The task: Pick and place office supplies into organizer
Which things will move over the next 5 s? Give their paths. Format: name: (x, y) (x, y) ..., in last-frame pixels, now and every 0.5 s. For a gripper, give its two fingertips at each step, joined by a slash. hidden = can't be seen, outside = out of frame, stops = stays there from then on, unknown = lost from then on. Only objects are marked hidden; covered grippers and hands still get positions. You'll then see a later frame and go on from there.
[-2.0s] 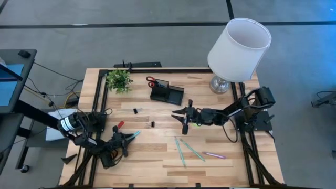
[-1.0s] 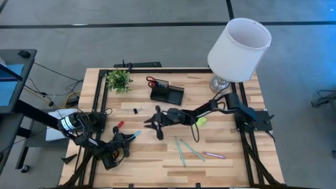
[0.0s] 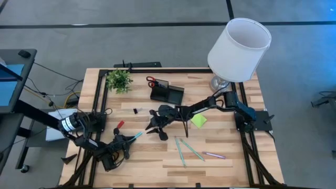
light blue pen: (133, 138) (133, 138) (133, 136) (133, 132) (134, 129) (134, 127) (135, 125) (135, 124) (136, 123) (137, 122) (138, 122)
robot's left gripper: (135, 138)/(135, 139) (135, 137)/(136, 138) (135, 135)/(135, 137) (134, 131)/(135, 132) (134, 128)/(135, 129) (135, 125)/(136, 127) (136, 123)/(137, 125) (137, 123)/(138, 125) (138, 121)/(139, 122) (139, 117)/(141, 119) (141, 117)/(142, 118)
robot's right gripper: (146, 133)/(145, 130) (147, 134)/(146, 131) (142, 125)/(142, 122) (141, 127)/(141, 125) (140, 124)/(140, 121) (138, 122)/(139, 120) (138, 118)/(138, 116) (138, 113)/(140, 111) stops

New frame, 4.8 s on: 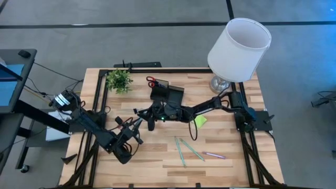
light blue pen: (138, 122) (139, 121) (138, 118) (138, 114) (143, 95) (149, 89) (155, 84) hidden hidden hidden hidden
robot's left gripper: (141, 118)/(142, 119) (141, 115)/(142, 116) (143, 115)/(144, 116) (140, 111)/(142, 112) (130, 98)/(133, 101) (123, 93)/(127, 96) stops
robot's right gripper: (137, 115)/(138, 113) (138, 114)/(138, 113) (138, 110)/(138, 110) (139, 109)/(139, 108) (144, 87)/(144, 86) (159, 81)/(159, 81) (157, 80)/(157, 80) (157, 76)/(157, 75) (162, 78)/(162, 77) (159, 80)/(160, 80) (159, 82)/(161, 80)

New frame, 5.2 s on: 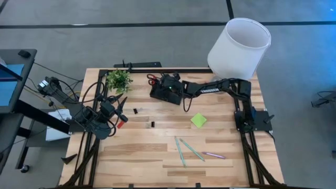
robot's right gripper: (157, 82)/(160, 80) (159, 97)/(161, 94) (166, 130)/(167, 126) (186, 135)/(188, 132) (187, 142)/(189, 139) (181, 144)/(182, 141) (180, 147)/(181, 144) (184, 146)/(186, 143) (188, 142)/(189, 140) (180, 142)/(182, 141) (190, 140)/(191, 139)

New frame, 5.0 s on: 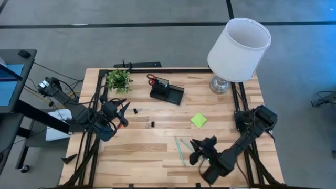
robot's right gripper: (190, 140)/(191, 139) (183, 146)/(184, 144) (183, 145)/(184, 143) (183, 144)/(185, 143) (184, 144)/(186, 143) (183, 146)/(185, 144) (183, 146)/(184, 145) (180, 146)/(182, 145) stops

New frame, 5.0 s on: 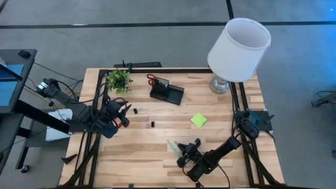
robot's right gripper: (180, 145)/(180, 145) (177, 147)/(177, 147) (177, 144)/(177, 144) (177, 143)/(177, 143) (176, 146)/(178, 144) (181, 152)/(183, 150) (180, 151)/(183, 149) (181, 152)/(183, 150) (180, 150)/(182, 147) (179, 147)/(181, 144) (181, 147)/(183, 144)

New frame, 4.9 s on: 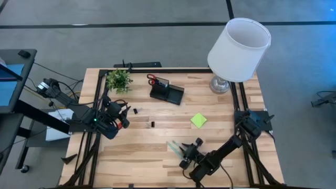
teal pencil: (185, 151) (186, 150) (186, 150) (186, 150) (186, 150) (186, 150) (186, 150) (186, 150) (186, 146) (185, 143) (184, 142)
robot's left gripper: (128, 103)/(130, 106) (128, 103)/(131, 106) (128, 103)/(131, 106) (128, 103)/(131, 106) (128, 103)/(131, 106) (128, 103)/(131, 106) (128, 104)/(131, 107) (129, 107)/(131, 110) (141, 118)/(142, 122) (159, 120)/(160, 125) (168, 124)/(167, 130)
robot's right gripper: (180, 147)/(182, 144) (189, 163)/(191, 160) (194, 165)/(195, 162) (195, 160)/(197, 157) (193, 159)/(195, 156) (190, 154)/(192, 151) (191, 151)/(191, 151) (191, 150)/(191, 150) (190, 147)/(190, 147) stops

